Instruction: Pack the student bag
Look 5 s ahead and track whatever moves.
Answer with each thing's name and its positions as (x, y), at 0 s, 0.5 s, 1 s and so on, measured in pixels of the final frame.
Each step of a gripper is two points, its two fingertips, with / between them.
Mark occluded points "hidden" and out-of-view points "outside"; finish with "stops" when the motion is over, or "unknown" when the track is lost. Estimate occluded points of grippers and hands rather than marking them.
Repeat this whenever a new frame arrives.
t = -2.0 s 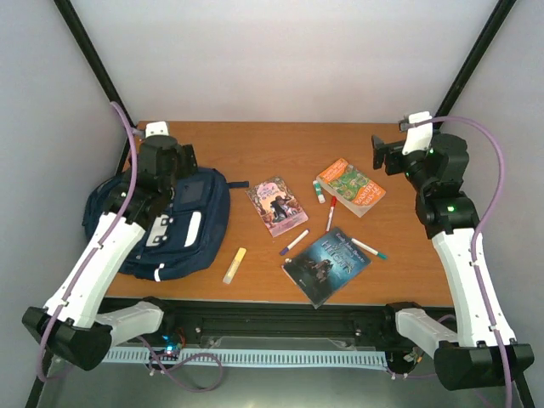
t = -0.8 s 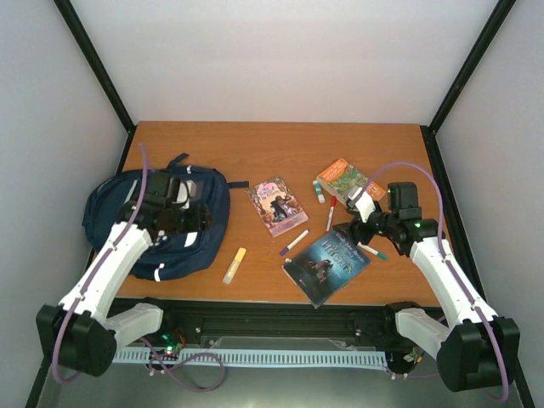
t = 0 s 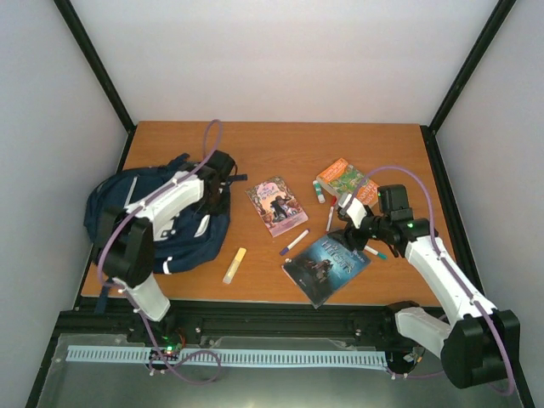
navy blue backpack: (157, 218) (187, 175) (190, 173) (190, 173) (194, 169) (197, 184) (193, 187) (187, 176) (189, 176) (199, 176) (207, 184)
pink paperback book: (277, 206) (281, 202) (281, 202) (281, 202) (284, 201) (287, 200) stops
robot's left gripper: (212, 211)/(213, 211) (233, 156)/(253, 154) (165, 187)/(189, 172) (140, 205)/(153, 187) (150, 203)/(150, 203) (168, 232)/(168, 232) (189, 256)/(193, 245) (168, 227)/(181, 209) (154, 228)/(165, 214) (198, 223)/(198, 223) (204, 228)/(223, 210)
robot's right gripper: (329, 235)/(339, 218) (331, 234)/(341, 217) (329, 236)/(339, 219) (329, 237)/(338, 219) (328, 236)/(337, 221) (290, 220)/(297, 210) (251, 202)/(258, 193) (263, 192)/(272, 182) (295, 250)/(302, 233) (290, 248)/(297, 232) (290, 247)/(296, 231)

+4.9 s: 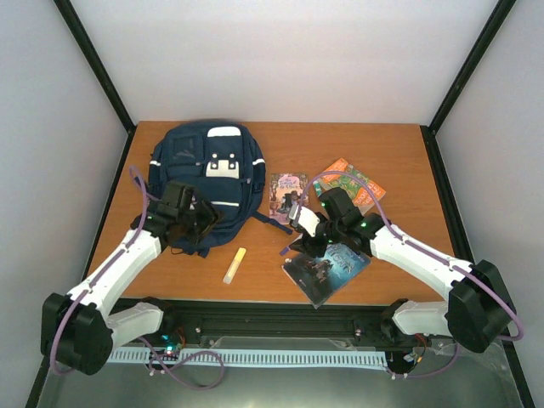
navy blue backpack: (207, 184) (207, 184) (207, 184) (212, 186) (212, 194) stops
robot's left gripper: (210, 229)/(224, 214) (161, 226)/(181, 201) (165, 237)/(172, 227) (191, 242)/(194, 238) (191, 250)/(195, 245) (192, 230)/(215, 213) (218, 193)/(247, 191) (261, 175)/(293, 181) (290, 220)/(308, 227) (306, 245)/(321, 250) (303, 257)/(317, 262)
robot's right gripper: (290, 247)/(296, 231) (291, 248)/(297, 231) (292, 248)/(298, 231) (295, 248)/(301, 231) (305, 241)/(312, 226) (315, 221)/(326, 203) (345, 223)/(361, 208) (360, 257)/(374, 236) (370, 284)/(379, 261) (365, 278)/(374, 258) (359, 257)/(368, 241)

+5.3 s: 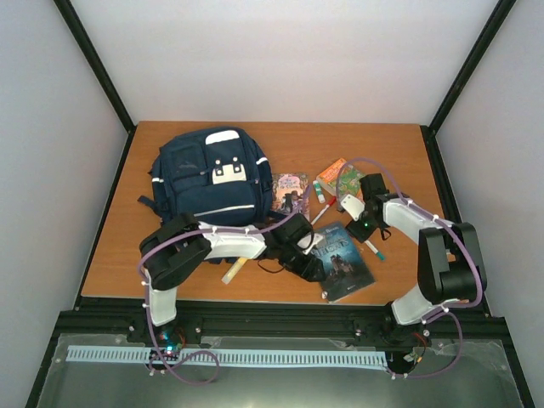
dark blue Wuthering Heights book: (337, 262) (337, 262) (337, 262) (337, 262) (336, 256) (335, 249) (334, 249) (330, 249) (313, 236) (285, 209) (287, 196)
robot's left gripper: (311, 273)/(325, 280) (300, 268)/(317, 274) (298, 263)/(318, 262) (311, 271)/(329, 266) (313, 267)/(331, 262) (319, 249)/(334, 245) (317, 251)/(328, 248) (319, 251)/(325, 249) (304, 238)/(310, 238) (258, 203)/(263, 203) (269, 196)/(272, 197)
robot's right gripper: (351, 235)/(362, 222) (358, 227)/(371, 216) (353, 244)/(362, 236) (353, 246)/(359, 241) (351, 246)/(356, 241) (350, 246)/(355, 241) (350, 246)/(355, 241) (351, 247)/(357, 241) (353, 230)/(365, 219) (335, 217)/(354, 197) (320, 197)/(327, 185)

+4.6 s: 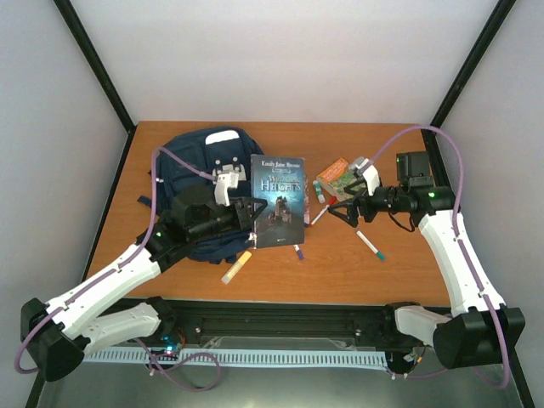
dark blue Wuthering Heights book: (278, 201) (290, 194) (299, 186) (300, 191) (302, 193) (313, 203) (321, 207) (326, 204) (332, 202) stops
robot's left gripper: (262, 202)/(266, 202) (271, 194)/(274, 195) (280, 186)/(282, 186) (275, 176)/(280, 176) (273, 186)/(281, 183) (222, 189)/(253, 189) (228, 217)/(244, 225) (243, 224)/(254, 235) (240, 224)/(249, 234) (249, 217)/(250, 218) (255, 199)/(262, 207)
robot's right gripper: (329, 209)/(345, 190) (319, 198)/(322, 186) (320, 201)/(316, 194) (318, 196)/(317, 194) (317, 196)/(318, 196) (325, 208)/(327, 207) (334, 209)/(336, 207) (339, 207)/(341, 205) (343, 205)/(346, 204) (346, 204)/(349, 203) (348, 204)/(350, 203)

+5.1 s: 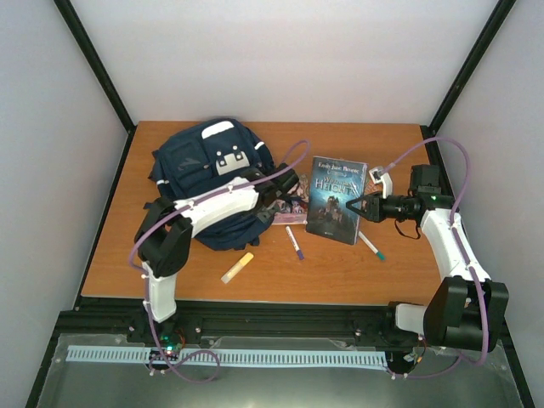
dark blue Wuthering Heights book: (336, 201) (336, 201) (336, 201) (332, 206) (300, 218) (270, 226) (247, 219) (239, 210) stops
robot's left gripper: (249, 200)/(259, 210) (237, 218)/(246, 226) (236, 218)/(244, 226) (240, 212)/(241, 213) (236, 184)/(237, 185) (230, 183)/(232, 184) (230, 184)/(231, 185) (227, 184)/(228, 185) (222, 183)/(223, 184) stops
robot's right gripper: (348, 204)/(350, 203) (347, 204)/(350, 203) (347, 204)/(350, 203) (347, 208)/(350, 208) (314, 216)/(316, 217) (278, 233)/(280, 234) (254, 210)/(257, 212) (247, 205)/(254, 209) (262, 203)/(273, 201) (259, 243)/(262, 230) (259, 247)/(259, 228)

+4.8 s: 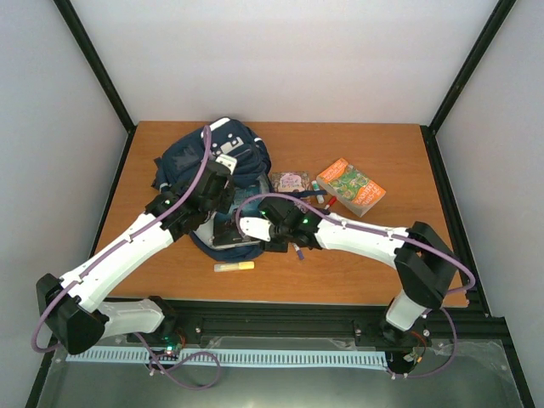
navy blue backpack: (218, 188) (218, 187) (218, 187) (216, 184) (213, 181) (209, 186) (209, 188) (209, 188) (209, 188) (210, 190) (204, 192)
dark blue Wuthering Heights book: (237, 209) (236, 204) (236, 198) (232, 189) (226, 179) (219, 174) hidden hidden hidden hidden hidden
robot's left gripper: (219, 182)/(220, 183) (219, 182)/(220, 182) (219, 182)/(220, 182) (219, 182)/(220, 182) (217, 181)/(219, 182) (218, 181)/(220, 182) (218, 181)/(219, 182) (218, 182)/(219, 182) (218, 182)/(219, 182) (225, 183)/(227, 184) (222, 214)/(223, 215)
robot's right gripper: (260, 243)/(261, 227) (254, 240)/(254, 224) (249, 227)/(248, 215) (251, 230)/(248, 216) (253, 207)/(252, 194) (252, 194)/(252, 183) (252, 209)/(252, 208) (242, 207)/(242, 206) (241, 205)/(241, 203) (269, 231)/(270, 222) (311, 215)/(319, 204)

